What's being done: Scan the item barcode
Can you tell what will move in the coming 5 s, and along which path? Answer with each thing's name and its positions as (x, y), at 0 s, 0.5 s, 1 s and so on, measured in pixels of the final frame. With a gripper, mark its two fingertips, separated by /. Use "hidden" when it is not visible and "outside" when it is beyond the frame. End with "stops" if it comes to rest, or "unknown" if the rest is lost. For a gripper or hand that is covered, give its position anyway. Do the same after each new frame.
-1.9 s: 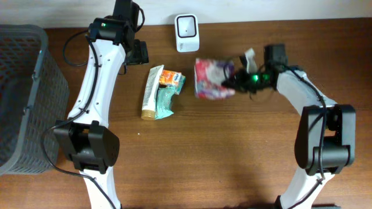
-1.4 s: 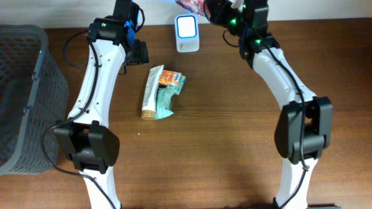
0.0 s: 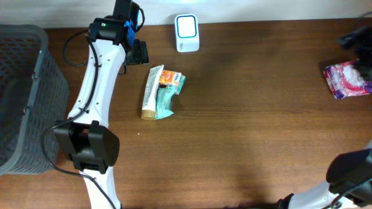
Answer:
mint green pouch: (165, 102) (165, 102) (174, 103) (184, 105) (229, 102) (253, 103) (270, 104) (234, 85) (210, 76) (205, 80) (248, 96)
robot's right gripper: (334, 39)/(349, 58) (163, 101)/(181, 101) (178, 104)/(178, 104) (180, 103)/(194, 101) (233, 99)/(234, 99) (224, 107)/(234, 105) (266, 100)/(281, 99) (225, 81)/(225, 81) (204, 76)/(204, 76) (204, 78)/(204, 78) (272, 90)/(272, 90)

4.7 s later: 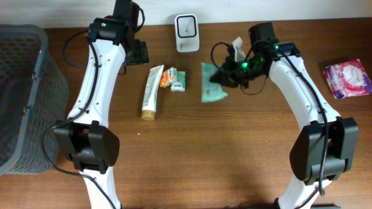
mint green pouch: (213, 83) (272, 105) (259, 104) (219, 45) (195, 20) hidden (325, 88) stops
small green tissue pack: (178, 81) (178, 81) (178, 81) (178, 81) (178, 81) (178, 81) (178, 81) (178, 81) (184, 84) (196, 86) (208, 89)
robot's right gripper: (213, 81)/(213, 81) (267, 102)/(272, 102) (250, 90)/(268, 89) (254, 80)/(254, 80) (198, 21)/(198, 21) (205, 22)/(205, 22) (319, 76)/(348, 79) (197, 62)/(214, 65) (179, 80)/(187, 84) (223, 72)/(236, 74) (201, 86)/(209, 86)

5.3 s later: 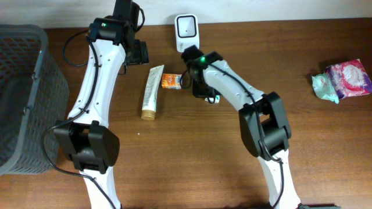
small green tissue pack: (213, 93) (221, 96) (229, 97) (227, 93) (219, 80) (206, 78) (228, 76) (289, 77) (351, 78) (364, 104) (362, 107)
robot's right gripper: (211, 94)/(211, 94) (240, 101)/(243, 103) (230, 92)/(243, 95) (224, 97)/(224, 97) (219, 83)/(219, 83) (211, 81)/(211, 81) (213, 25)/(213, 25) (199, 18)/(199, 18) (355, 75)/(355, 76) (363, 94)/(371, 108) (211, 50)/(227, 53)

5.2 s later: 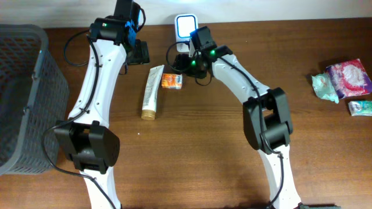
small orange tissue pack: (172, 81) (185, 77) (197, 72) (210, 68) (215, 83) (229, 96) (216, 87) (224, 89) (233, 91) (237, 93) (225, 89)
robot's right gripper: (173, 69)/(188, 72) (210, 101)/(231, 101) (201, 99)/(202, 99) (215, 69)/(215, 69) (224, 78)/(224, 78) (233, 95)/(246, 96) (218, 86)/(218, 86) (212, 71)/(212, 71) (236, 97)/(236, 97) (237, 96)/(241, 95) (214, 99)/(221, 97)

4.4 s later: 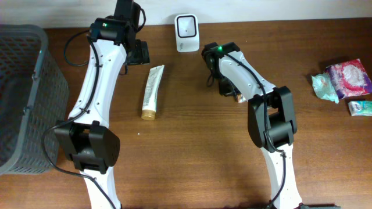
small orange tissue pack: (239, 93) (228, 90) (216, 87) hidden hidden hidden (345, 102) (343, 107) (342, 111) stops
white tube with gold cap: (152, 92) (152, 92) (152, 92) (152, 92) (152, 92) (152, 92) (152, 92) (155, 93) (157, 94) (171, 99) (185, 107)
robot's left gripper: (109, 62)/(139, 59) (109, 62)/(139, 59) (109, 62)/(139, 59) (109, 62)/(139, 59) (109, 62)/(139, 59) (109, 62)/(139, 59) (109, 62)/(139, 59) (109, 62)/(139, 59) (152, 87)/(175, 88) (152, 89)/(161, 90) (183, 89)/(204, 99)
robot's right gripper: (243, 93)/(244, 92) (212, 100)/(220, 98) (218, 84)/(218, 84) outside (190, 17)/(190, 16) (311, 58)/(311, 58) (347, 98)/(352, 105) (320, 60)/(343, 81) stops

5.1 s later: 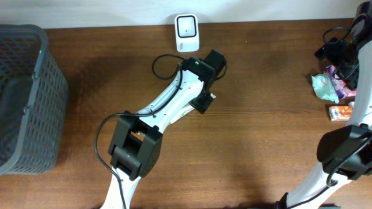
white tube with gold cap: (187, 109) (169, 99) (169, 100) (171, 101) (184, 82) (192, 59) (187, 78) (185, 86) (185, 87) (189, 89) (195, 94)
robot's left gripper: (177, 89)/(199, 106) (169, 95)/(174, 97) (186, 100)/(200, 100) (159, 97)/(178, 93) (178, 88)/(179, 87) (194, 53)/(194, 53) (188, 82)/(191, 81) (128, 83)/(154, 81) (119, 81)/(146, 80) stops
robot's right gripper: (319, 60)/(342, 81) (319, 60)/(342, 81) (319, 59)/(342, 81) (319, 60)/(342, 81) (319, 59)/(342, 81) (319, 60)/(342, 81) (319, 60)/(342, 81) (314, 55)/(336, 78) (187, 74)/(209, 79) (190, 87)/(190, 87) (197, 98)/(219, 95)

